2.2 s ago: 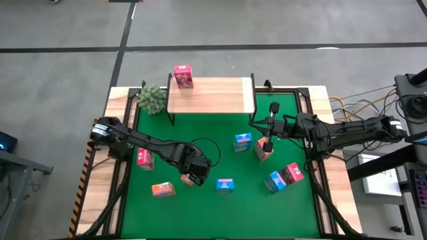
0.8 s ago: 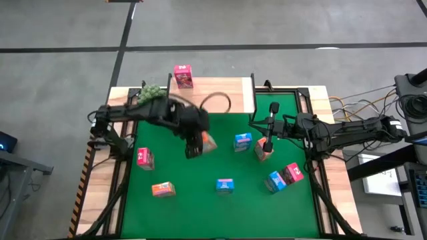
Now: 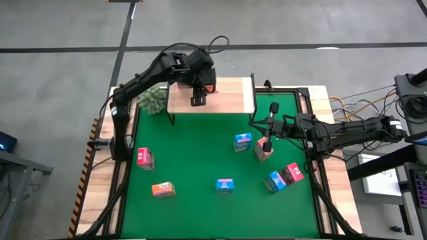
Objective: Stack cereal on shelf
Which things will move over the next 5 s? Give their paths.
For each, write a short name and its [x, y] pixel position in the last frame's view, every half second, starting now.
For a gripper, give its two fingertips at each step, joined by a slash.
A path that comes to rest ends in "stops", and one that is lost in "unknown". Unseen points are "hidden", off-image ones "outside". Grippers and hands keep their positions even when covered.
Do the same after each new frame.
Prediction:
robot's left gripper: [208, 81]/[208, 91] [210, 79]/[210, 88] [211, 80]/[211, 90] [209, 76]/[210, 88] [204, 80]/[205, 92] [205, 115]/[203, 128] [197, 124]/[197, 137] [182, 111]/[186, 124] stops
robot's right gripper: [247, 123]/[247, 123] [247, 123]/[247, 123] [247, 123]/[247, 123] [247, 123]/[247, 123] [247, 123]/[247, 123] [238, 128]/[238, 128] [227, 124]/[227, 124] [217, 110]/[217, 110] [212, 95]/[213, 95] [215, 90]/[216, 90] [214, 89]/[214, 89]

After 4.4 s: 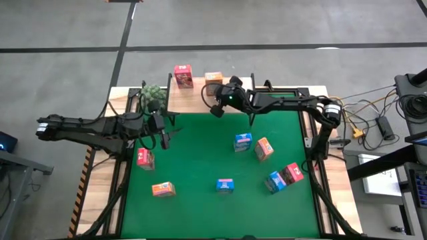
robot's right gripper: [215, 92]/[215, 91] [215, 89]/[215, 89] [211, 92]/[212, 92] [213, 88]/[213, 88] [216, 89]/[216, 89] [227, 82]/[227, 82] [223, 78]/[223, 78] [222, 76]/[222, 76] [223, 83]/[223, 83] [210, 91]/[210, 91] [211, 88]/[211, 88]

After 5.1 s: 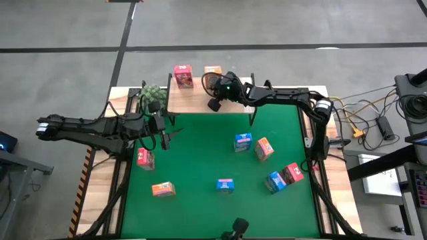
blue cereal box: [243, 142] [243, 142] [243, 142] [243, 142] [243, 142] [243, 142] [243, 142] [242, 143] [242, 142] [238, 120] [235, 97]
robot's right gripper: [210, 87]/[211, 87] [212, 85]/[212, 85] [211, 91]/[211, 91] [231, 122]/[231, 122] [242, 136]/[242, 136] [243, 141]/[244, 135] [244, 144]/[245, 133] [243, 143]/[244, 135] [243, 141]/[244, 135] [238, 125]/[239, 118] [236, 93]/[238, 87]

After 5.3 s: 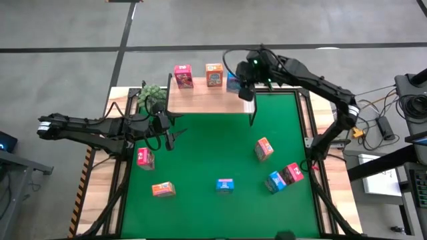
robot's right gripper: [236, 80]/[237, 74] [235, 76]/[236, 71] [234, 78]/[236, 69] [231, 78]/[233, 69] [232, 92]/[232, 92] [235, 88]/[235, 88] [231, 88]/[231, 88] [229, 85]/[229, 85] [230, 84]/[230, 84] stops

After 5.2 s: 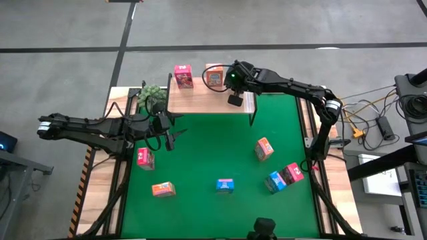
pink cereal box: [145, 159] [145, 159] [145, 159] [145, 159] [145, 159] [145, 159] [145, 159] [145, 159] [147, 159] [150, 159] [178, 137]
robot's left gripper: [184, 115]/[188, 128] [185, 116]/[188, 128] [185, 117]/[188, 129] [184, 117]/[188, 129] [176, 128]/[182, 134] [145, 152]/[156, 156] [137, 152]/[148, 155] [138, 152]/[149, 155] [141, 154]/[151, 157] [146, 155]/[152, 157] [174, 132]/[178, 138]
robot's right gripper: [233, 84]/[233, 84] [233, 84]/[233, 84] [234, 86]/[234, 86] [234, 107]/[234, 107] [234, 115]/[234, 115] [235, 118]/[235, 117] stops

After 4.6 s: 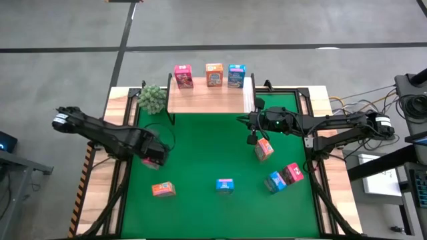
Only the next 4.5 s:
pink cereal box: [151, 159] [185, 131] [194, 109] [187, 90] stops
robot's left gripper: [149, 153]/[155, 156] [180, 125]/[184, 132] [194, 90]/[195, 98] [184, 87]/[185, 94] [183, 86]/[183, 93] [185, 87]/[184, 94] [184, 84]/[184, 93] [185, 79]/[185, 89] [186, 77]/[187, 87] [188, 76]/[188, 79]

